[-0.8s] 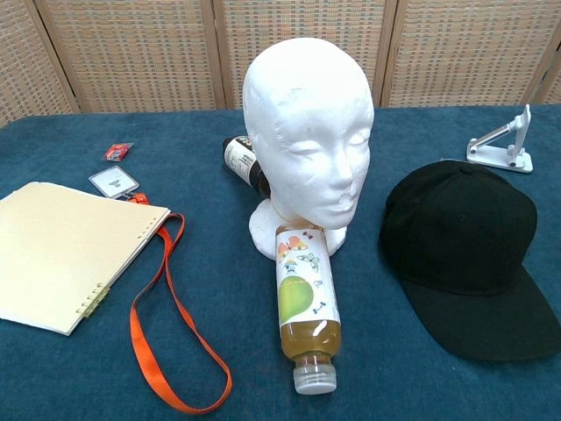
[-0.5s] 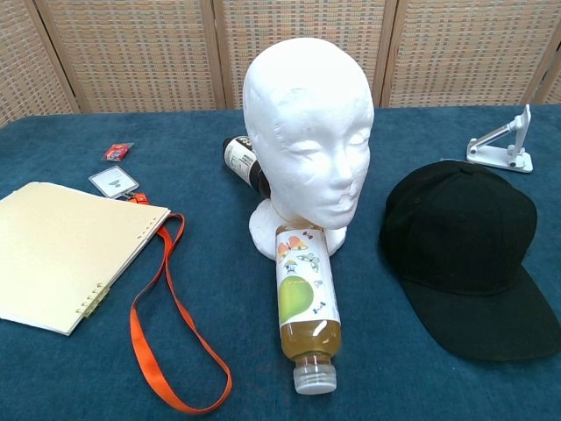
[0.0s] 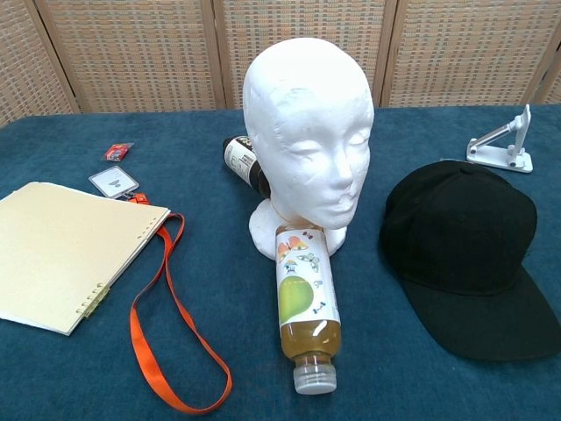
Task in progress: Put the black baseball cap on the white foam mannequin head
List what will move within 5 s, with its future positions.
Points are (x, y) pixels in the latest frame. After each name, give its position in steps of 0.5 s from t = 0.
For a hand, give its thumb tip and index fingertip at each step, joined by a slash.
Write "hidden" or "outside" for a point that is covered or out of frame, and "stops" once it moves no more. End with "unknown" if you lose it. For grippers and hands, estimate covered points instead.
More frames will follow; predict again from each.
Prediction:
black baseball cap: (469, 256) (469, 256) (469, 256) (468, 256) (456, 240) (450, 215) (463, 175) (480, 111) (459, 18) (370, 0) (297, 4)
robot hand: outside (554, 387)/(445, 272) (520, 372)/(441, 292) (512, 372)/(444, 303) (494, 335)/(441, 282) (490, 288)/(452, 250) (515, 211)/(493, 181) (542, 111)/(535, 88) outside outside outside

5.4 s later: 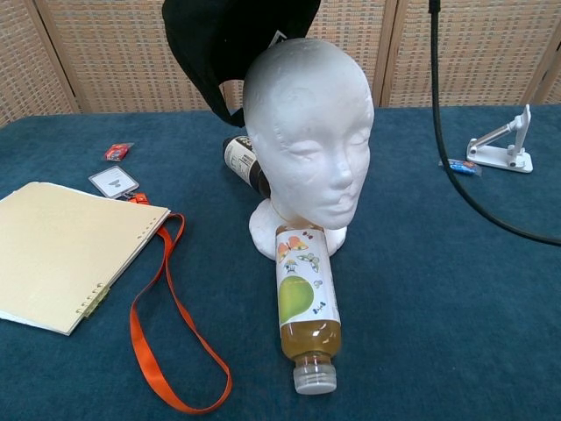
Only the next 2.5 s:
black baseball cap: (250, 22) (294, 46) (324, 78) stops
robot hand: outside (386, 0)/(382, 0) (414, 48)/(416, 28) (412, 90)/(404, 38) (457, 74)/(421, 1) outside

